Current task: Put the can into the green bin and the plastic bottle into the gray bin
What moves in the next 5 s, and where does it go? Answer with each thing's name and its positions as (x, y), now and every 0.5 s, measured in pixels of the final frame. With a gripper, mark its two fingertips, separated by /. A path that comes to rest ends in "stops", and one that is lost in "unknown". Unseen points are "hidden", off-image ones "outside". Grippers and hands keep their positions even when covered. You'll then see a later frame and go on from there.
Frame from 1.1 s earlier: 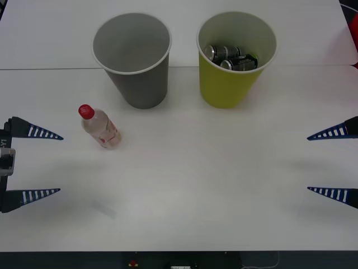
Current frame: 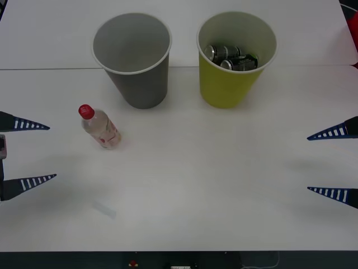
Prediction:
plastic bottle with red cap: (101, 128) (101, 128) (101, 128) (101, 128) (101, 128) (101, 128) (101, 128) (100, 127) (103, 127) (95, 133) (90, 128)
robot's left gripper: (53, 175)/(46, 132) (58, 175)/(46, 137) (70, 172)/(53, 141) (85, 170)/(65, 145) (104, 161)/(81, 143) (111, 147)/(85, 135) (120, 133)/(92, 122) (117, 127)/(99, 120) (113, 127)/(108, 124) (107, 133)/(102, 130) (102, 135)/(98, 131)

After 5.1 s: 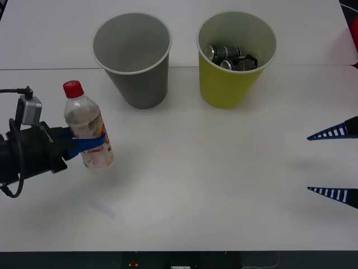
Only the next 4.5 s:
plastic bottle with red cap: (89, 127) (84, 100) (81, 55) (99, 21) (118, 6) (138, 49) (144, 61) stops
robot's left gripper: (102, 133)/(98, 130) (104, 112)/(99, 108) (92, 68)/(87, 64) (110, 28)/(105, 24) (128, 11)/(123, 8) (137, 18)/(118, 3) (129, 32)/(106, 7) (103, 75)/(86, 38) (71, 130)/(63, 85) (56, 164)/(53, 117)

